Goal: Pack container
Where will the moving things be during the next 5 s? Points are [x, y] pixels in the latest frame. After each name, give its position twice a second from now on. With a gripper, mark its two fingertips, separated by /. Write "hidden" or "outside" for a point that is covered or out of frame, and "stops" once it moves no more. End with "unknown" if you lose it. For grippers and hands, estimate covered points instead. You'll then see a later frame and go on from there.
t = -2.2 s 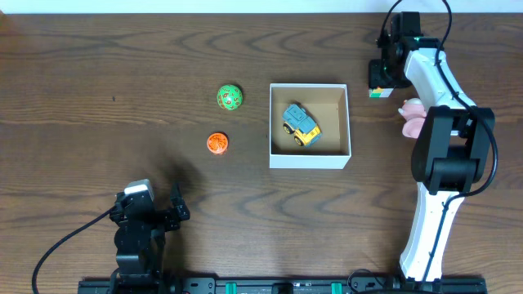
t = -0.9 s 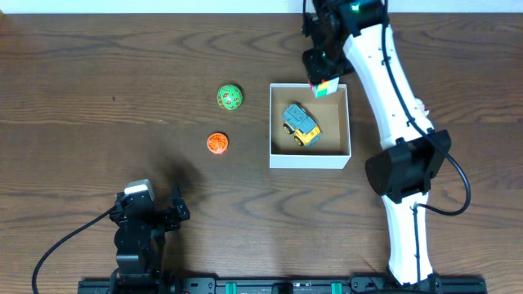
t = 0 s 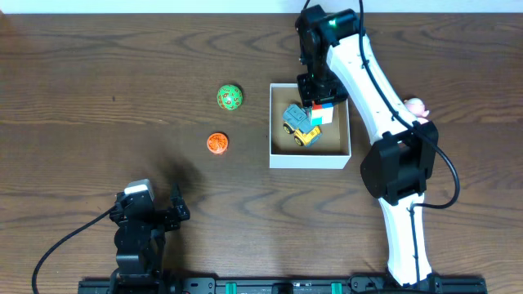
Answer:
robot's right gripper: [308, 109]/[327, 106] [314, 108]/[333, 105] [311, 109]/[336, 104] [304, 104]/[329, 99] [312, 64]/[350, 58] [343, 67]/[388, 65] [385, 88]/[429, 91] [386, 131]/[426, 131] [391, 123]/[430, 124] [393, 113]/[432, 115] [391, 115]/[429, 115]

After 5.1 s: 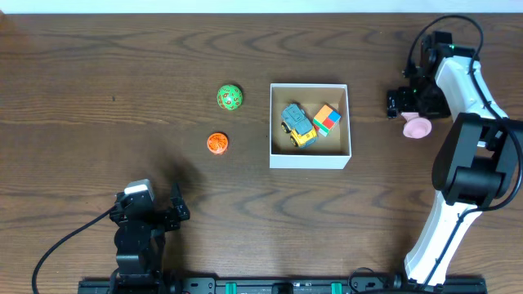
pink toy duck with hat: [415, 118] [415, 118] [418, 119] [413, 122] [402, 96] [401, 96] [397, 78] [343, 65] [312, 81] [316, 101] [321, 108]
robot's right gripper: [390, 117]/[427, 118] [401, 116]/[426, 116] [409, 117]/[421, 117] [411, 118]/[417, 119] [408, 91]/[408, 91] [406, 92]/[406, 92] [401, 72]/[401, 72] [339, 60]/[339, 60] [314, 76]/[314, 76] [317, 95]/[317, 95] [322, 102]/[323, 102]

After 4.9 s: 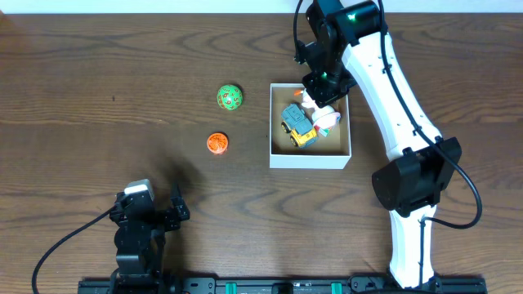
robot's left gripper: [132, 191]/[173, 182] [132, 191]/[173, 182] [132, 191]/[173, 182] [132, 191]/[173, 182] [132, 191]/[173, 182] [132, 191]/[173, 182] [132, 191]/[173, 182] [132, 191]/[173, 182] [132, 191]/[173, 182] [132, 191]/[173, 182] [127, 179]/[169, 170]
robot's right gripper: [321, 102]/[321, 102] [327, 100]/[328, 99] [325, 103]/[330, 98] [317, 97]/[331, 85] [321, 52]/[364, 37] [407, 39]/[454, 48] [395, 62]/[434, 75] [390, 66]/[427, 79] [397, 64]/[434, 78] [412, 67]/[447, 85] [412, 67]/[447, 85]

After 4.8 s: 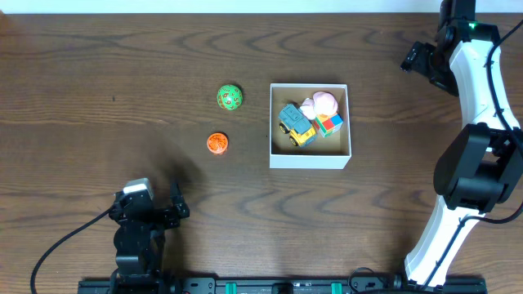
robot's left gripper: [131, 188]/[173, 179] [126, 172]/[169, 164] [128, 116]/[172, 111] [126, 83]/[171, 81] [159, 82]/[202, 86] [166, 78]/[206, 79] [173, 69]/[213, 72] [186, 74]/[225, 77] [195, 84]/[231, 87] [196, 80]/[232, 83] [206, 84]/[241, 89]

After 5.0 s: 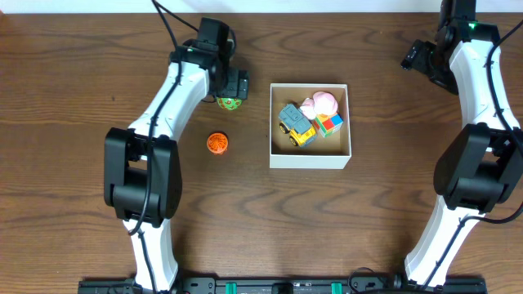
robot's left gripper: [206, 84]/[241, 89] [207, 85]/[242, 90] [208, 91]/[242, 96] [202, 91]/[237, 95] [202, 93]/[237, 96] [205, 96]/[239, 99] [206, 96]/[239, 99] [206, 96]/[240, 99] [208, 92]/[241, 98] [214, 93]/[247, 99] [216, 94]/[246, 99]

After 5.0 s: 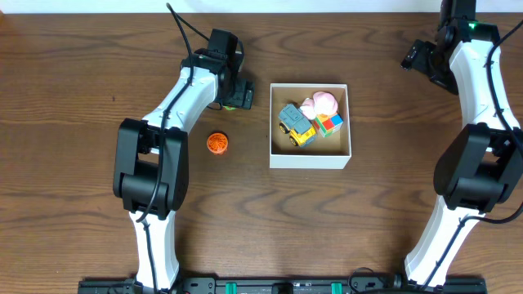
green patterned ball: [230, 97] [232, 98] [232, 98] [232, 97] [231, 97] [235, 98] [246, 102] [256, 106] [262, 109] hidden hidden
robot's left gripper: [216, 94]/[246, 99] [217, 94]/[245, 99] [221, 94]/[241, 99] [222, 95]/[240, 98] [223, 93]/[240, 96] [218, 88]/[236, 91] [211, 73]/[231, 77] [239, 93]/[258, 102] [263, 106]/[280, 117] [286, 113]/[302, 128] [284, 111]/[305, 130]

